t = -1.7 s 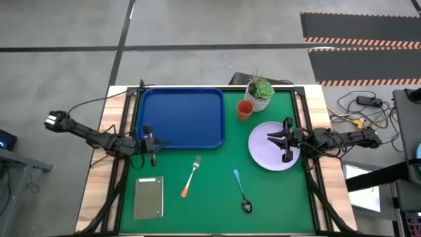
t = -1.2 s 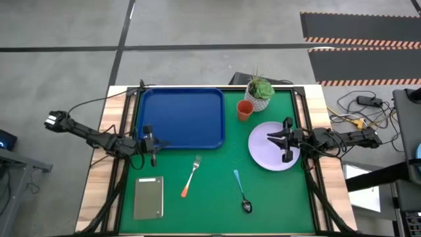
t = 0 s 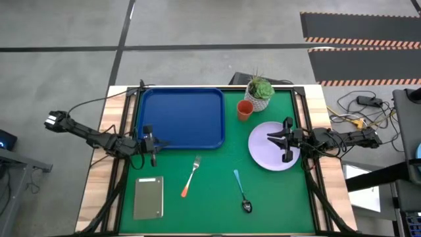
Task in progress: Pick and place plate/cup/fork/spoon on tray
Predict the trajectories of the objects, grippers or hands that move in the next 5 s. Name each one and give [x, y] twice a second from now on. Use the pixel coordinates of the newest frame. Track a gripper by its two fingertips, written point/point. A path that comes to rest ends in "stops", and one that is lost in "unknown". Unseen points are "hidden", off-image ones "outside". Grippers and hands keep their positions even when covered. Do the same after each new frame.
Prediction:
robot's left gripper: [171, 144]/[171, 144] [171, 144]/[171, 144] [171, 144]/[171, 144] [171, 144]/[171, 144] [171, 144]/[171, 144] [171, 144]/[171, 144] [171, 143]/[171, 143] [173, 146]/[173, 146] [157, 130]/[157, 130] [167, 123]/[167, 123] [189, 123]/[189, 123]
robot's right gripper: [267, 139]/[267, 137] [267, 139]/[267, 137] [267, 139]/[267, 137] [267, 139]/[267, 137] [267, 139]/[267, 137] [267, 139]/[267, 137] [268, 138]/[267, 137] [268, 138]/[268, 136] [280, 125]/[280, 123] [288, 118]/[289, 116] [288, 118]/[289, 116]

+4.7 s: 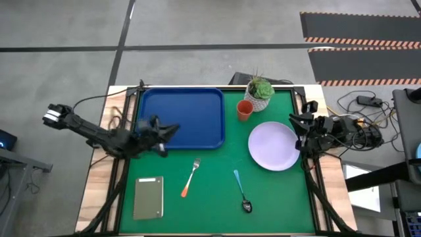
fork with orange handle: [191, 176] [191, 176] [191, 176] [191, 176] [191, 176] [190, 176] [190, 176] [182, 159] [173, 137] [164, 115] [154, 120]
robot's left gripper: [181, 124]/[181, 124] [197, 134]/[197, 134] [204, 176]/[204, 176] [191, 177]/[191, 177] [189, 174]/[193, 176] [189, 173]/[192, 175] [190, 174]/[191, 174] [193, 163]/[193, 163] [180, 129]/[180, 129] [165, 113]/[165, 113] [155, 118]/[155, 118]

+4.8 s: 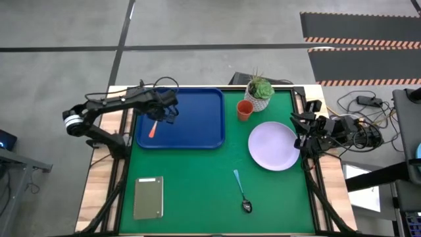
fork with orange handle: [157, 119] [151, 121] [153, 118] [152, 117] [150, 120] stops
robot's left gripper: [158, 117]/[158, 117] [152, 120]/[152, 120] [154, 116]/[154, 116] [152, 115]/[152, 115] [151, 118]/[151, 118] stops

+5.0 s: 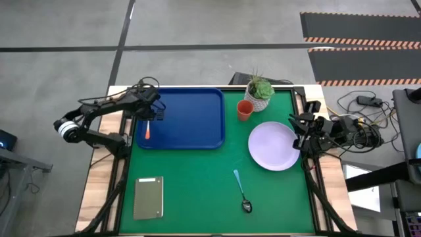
robot's left gripper: [149, 118]/[150, 118] [157, 118]/[158, 118] [180, 117]/[181, 118] [197, 116]/[198, 117] [225, 117]/[226, 119] [239, 114]/[240, 116] [248, 112]/[249, 114] [256, 111]/[256, 112] [259, 104]/[259, 104] [259, 108]/[259, 108] [245, 112]/[245, 112]

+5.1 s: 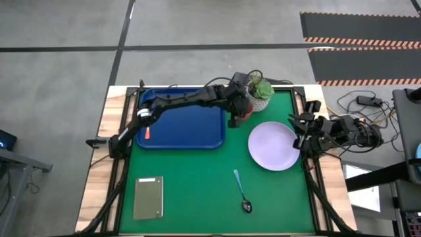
robot's left gripper: [245, 112]/[245, 112] [247, 111]/[246, 116] [246, 113]/[245, 118] [245, 115]/[244, 120] [245, 116]/[245, 118] [246, 116]/[246, 116] [241, 111]/[241, 111] [230, 100]/[230, 100] [220, 97]/[220, 97] [218, 94]/[218, 94] [215, 95]/[215, 95]

